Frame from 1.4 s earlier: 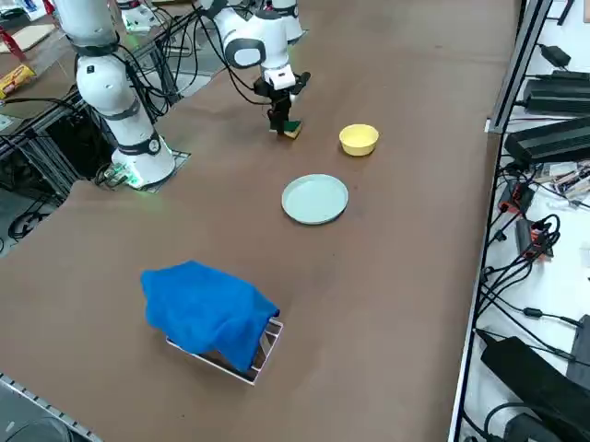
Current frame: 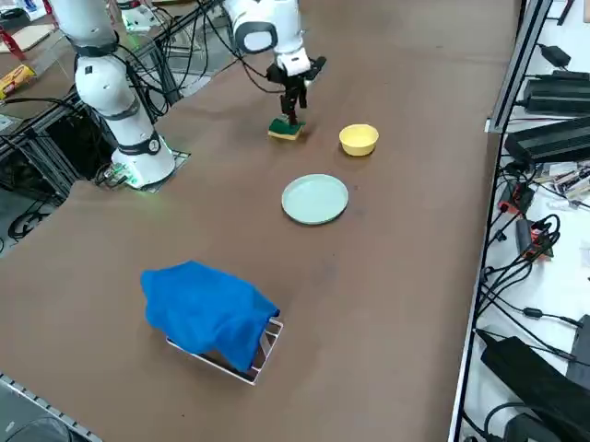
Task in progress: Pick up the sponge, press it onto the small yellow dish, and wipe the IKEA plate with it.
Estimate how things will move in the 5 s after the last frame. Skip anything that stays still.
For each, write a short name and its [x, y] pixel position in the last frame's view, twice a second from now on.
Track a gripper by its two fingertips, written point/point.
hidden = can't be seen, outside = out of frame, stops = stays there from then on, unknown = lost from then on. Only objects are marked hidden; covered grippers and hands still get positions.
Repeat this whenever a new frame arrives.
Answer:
gripper: [293, 124]/[304, 108] [311, 102]/[322, 85] [322, 88]/[336, 70] [326, 74]/[341, 54] [320, 78]/[337, 59] [305, 73]/[327, 53] [291, 72]/[313, 53] [292, 67]/[313, 48] stops

